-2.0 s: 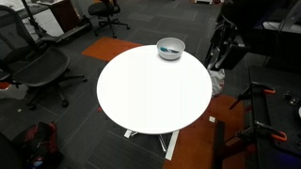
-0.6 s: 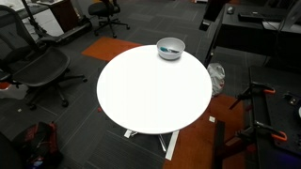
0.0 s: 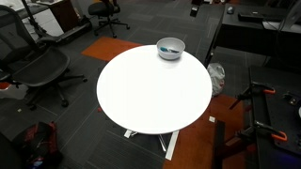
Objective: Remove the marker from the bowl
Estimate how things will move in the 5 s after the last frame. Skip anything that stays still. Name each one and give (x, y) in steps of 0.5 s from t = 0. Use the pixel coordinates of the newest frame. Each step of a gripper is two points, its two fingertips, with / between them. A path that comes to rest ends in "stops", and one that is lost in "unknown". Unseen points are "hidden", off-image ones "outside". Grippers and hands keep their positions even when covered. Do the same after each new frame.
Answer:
gripper: (199, 4)/(193, 15) (186, 15)/(180, 24) (180, 22)/(174, 31) (178, 28)/(172, 36) (177, 34)/(171, 43) (175, 40)/(169, 48) (174, 40)/(168, 49) (173, 43)/(168, 51) (172, 46)/(168, 52) (170, 49)/(169, 51) (169, 47)/(168, 49)

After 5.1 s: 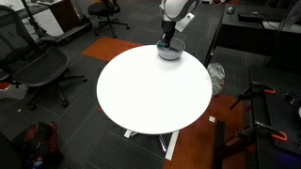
marker with teal cap: (168, 47) (167, 36) (168, 35) (167, 54) (165, 72) (164, 86) (163, 98) (164, 104) (164, 106) stops
gripper: (168, 45)/(167, 47) (166, 33)/(164, 34) (168, 32)/(166, 34) (167, 51)/(165, 53) (164, 70)/(163, 73) (162, 84)/(162, 87) (161, 95)/(162, 98) (162, 103)/(163, 106) (162, 103)/(163, 107) (155, 94)/(159, 107) (150, 81)/(154, 97)

